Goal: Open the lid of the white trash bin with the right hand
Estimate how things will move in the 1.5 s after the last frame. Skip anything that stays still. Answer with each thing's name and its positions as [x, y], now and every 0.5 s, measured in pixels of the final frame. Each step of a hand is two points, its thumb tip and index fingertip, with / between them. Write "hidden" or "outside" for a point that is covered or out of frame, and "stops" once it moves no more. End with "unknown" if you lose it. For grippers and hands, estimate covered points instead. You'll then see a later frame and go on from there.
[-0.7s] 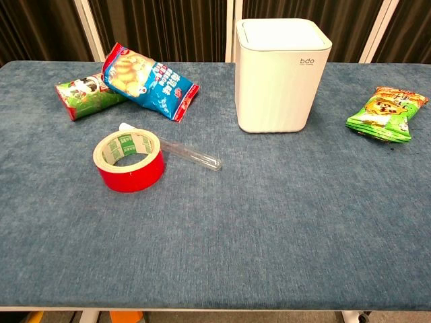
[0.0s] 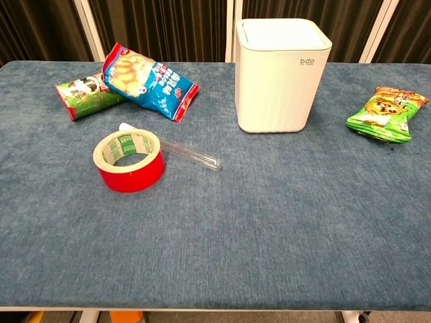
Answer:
white trash bin lid: [283, 33] [281, 33] [281, 27] [284, 17]
right hand: outside [355, 67]/[319, 34] [321, 59]/[298, 24] [343, 52]/[332, 0]

